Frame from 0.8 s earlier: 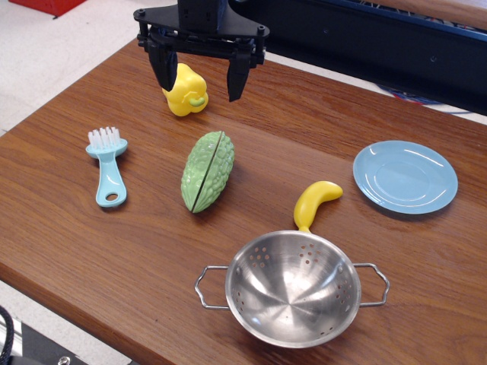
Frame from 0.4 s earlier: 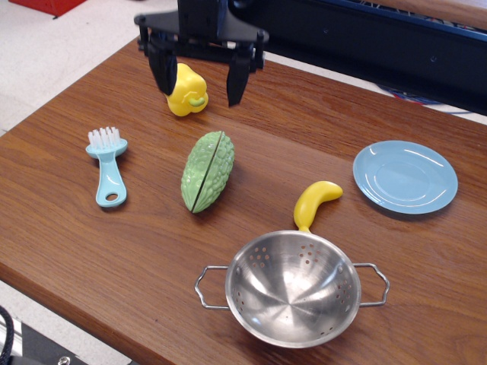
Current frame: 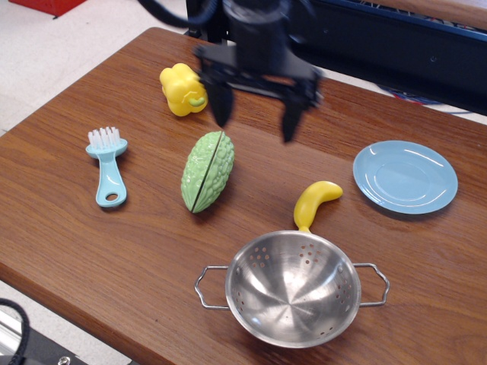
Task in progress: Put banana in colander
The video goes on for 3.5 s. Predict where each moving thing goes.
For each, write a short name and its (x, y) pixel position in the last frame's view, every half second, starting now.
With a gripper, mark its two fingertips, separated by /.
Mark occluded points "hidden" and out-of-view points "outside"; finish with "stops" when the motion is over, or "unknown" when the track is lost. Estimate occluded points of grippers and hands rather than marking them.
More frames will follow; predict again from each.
yellow toy banana: (314, 202) (314, 202) (314, 202) (314, 202) (301, 200) (303, 181) (293, 233) (280, 291)
black robot gripper: (221, 127)/(288, 142) (279, 172)/(339, 198) (300, 193)/(357, 224) (292, 198)/(344, 229) (282, 203)/(318, 221) (284, 189)/(316, 198) (271, 225)/(310, 244) (256, 266)/(301, 297)

